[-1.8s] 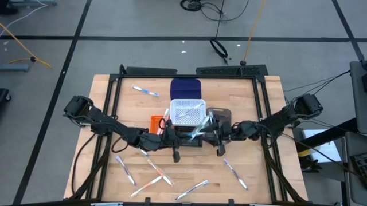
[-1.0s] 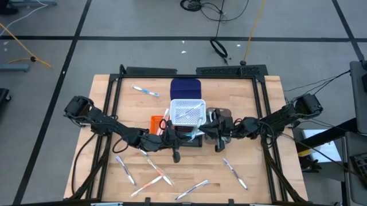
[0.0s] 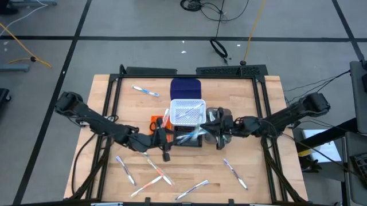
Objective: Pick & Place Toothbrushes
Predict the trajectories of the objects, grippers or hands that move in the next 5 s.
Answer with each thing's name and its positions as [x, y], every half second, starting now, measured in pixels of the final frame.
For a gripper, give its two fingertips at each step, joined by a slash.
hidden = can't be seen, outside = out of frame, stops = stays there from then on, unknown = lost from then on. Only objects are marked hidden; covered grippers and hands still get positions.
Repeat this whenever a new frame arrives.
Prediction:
green wrapped toothbrush: [198, 126] [213, 123] [216, 124] stops
robot's left gripper: [182, 133]/[183, 139] [167, 140]/[168, 147] [162, 148]/[162, 155] stops
robot's right gripper: [200, 125]/[200, 125] [214, 116]/[214, 116] [223, 119]/[223, 119] [222, 122]/[222, 122] [219, 127]/[221, 124] [225, 155]/[225, 153] [230, 174]/[231, 172] [230, 167]/[231, 165] [230, 165]/[231, 163] [226, 167]/[226, 165] [225, 168]/[226, 167]

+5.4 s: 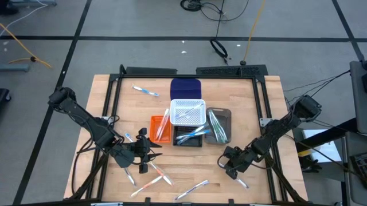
purple wrapped toothbrush: [234, 175] [223, 168] [212, 154] [210, 144] [207, 140] [203, 138] [201, 136] [201, 136] [200, 135] [194, 123] [189, 110]
robot's left gripper: [162, 147]/[163, 154] [166, 144]/[166, 151] [178, 140]/[179, 147] [196, 139]/[196, 146] [201, 140]/[200, 146] [201, 136]/[201, 142] [201, 133]/[201, 139] [201, 138]/[201, 138] [201, 138]/[201, 138] [191, 123]/[191, 123] [186, 110]/[186, 110]
robot's right gripper: [225, 168]/[225, 168] [216, 160]/[216, 160] [211, 149]/[211, 149] [210, 139]/[210, 139] [207, 134]/[207, 134] [204, 132]/[204, 132] [202, 131]/[202, 131] [201, 132]/[201, 131] [201, 132]/[202, 126] [203, 129]/[204, 123] [204, 139]/[205, 134]

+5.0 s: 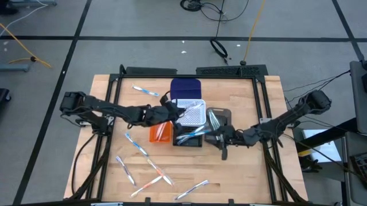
robot's left gripper: [186, 110]/[186, 110] [183, 108]/[184, 108] [183, 106]/[183, 106] [182, 101]/[183, 104] [177, 93]/[179, 96] [157, 83]/[158, 86] [150, 88]/[151, 91] [147, 92]/[148, 95] [147, 93]/[147, 95] [146, 94]/[146, 94] [153, 88]/[153, 88]
robot's right gripper: [204, 139]/[205, 134] [205, 145]/[205, 139] [205, 145]/[205, 139] [204, 142]/[204, 136] [202, 134]/[203, 129] [202, 126]/[204, 121] [202, 123]/[204, 118] [202, 123]/[204, 118] [202, 123]/[204, 118] [202, 123]/[204, 118] [201, 119]/[203, 115]

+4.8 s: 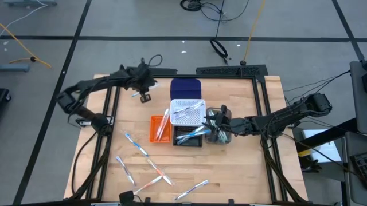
blue wrapped toothbrush: [144, 90] [162, 87] [174, 93] [180, 97] [185, 100] [186, 107] [186, 115] [187, 126] [188, 135] [191, 132] [191, 132]
robot's left gripper: [148, 90]/[148, 90] [162, 87]/[162, 87] [174, 93]/[174, 93] [182, 99]/[182, 99] [185, 99]/[185, 99] [182, 98]/[183, 100] [180, 109]/[179, 113] [180, 113]/[179, 118] [180, 113]/[179, 117] [182, 122]/[181, 127] [190, 126]/[189, 131]
robot's right gripper: [202, 122]/[204, 117] [196, 114]/[198, 109] [189, 102]/[190, 98] [185, 97]/[187, 93] [185, 97]/[185, 96] [185, 100]/[185, 100] [185, 113]/[185, 112] [186, 129]/[186, 129] [188, 132]/[188, 132] [193, 126]/[193, 126] [194, 126]/[194, 125]

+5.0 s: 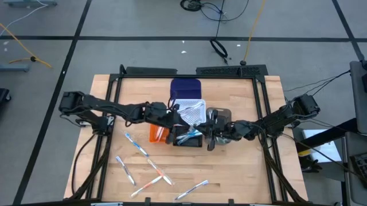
robot's left gripper: [190, 126]/[189, 131] [195, 129]/[194, 134] [196, 130]/[195, 131] [192, 132]/[192, 132] [189, 131]/[189, 131] [191, 134]/[192, 135] [190, 134]/[190, 136] [186, 132]/[187, 136] [155, 137]/[154, 141] [141, 142]/[140, 146] [138, 145]/[137, 148]
robot's right gripper: [194, 126]/[194, 125] [194, 126]/[194, 125] [193, 126]/[194, 125] [203, 128]/[204, 122] stops

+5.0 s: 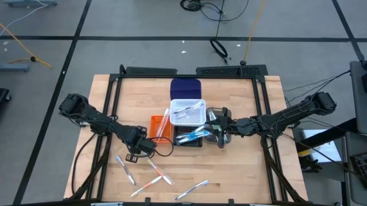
blue wrapped toothbrush: [136, 145] [136, 145] [144, 141] [152, 137] [173, 132] [188, 128] [192, 127] [194, 127] [194, 127] [193, 129] [193, 131]
robot's left gripper: [138, 145]/[137, 148] [137, 145]/[136, 149] [136, 145]/[135, 145] [146, 133]/[146, 134] [174, 126]/[174, 127] [190, 124]/[190, 125] [194, 126]/[194, 126] [194, 123]/[194, 124] [191, 121]/[191, 123] [186, 120]/[186, 121] [179, 108]/[179, 110]
robot's right gripper: [204, 128]/[205, 123] [204, 128]/[205, 123] [204, 128]/[205, 123] [204, 128]/[205, 123] [203, 128]/[204, 123] [196, 128]/[197, 123] [195, 128]/[196, 123] [196, 126]/[196, 126] [196, 126]/[196, 126] [196, 127]/[196, 127] [196, 135]/[196, 135]

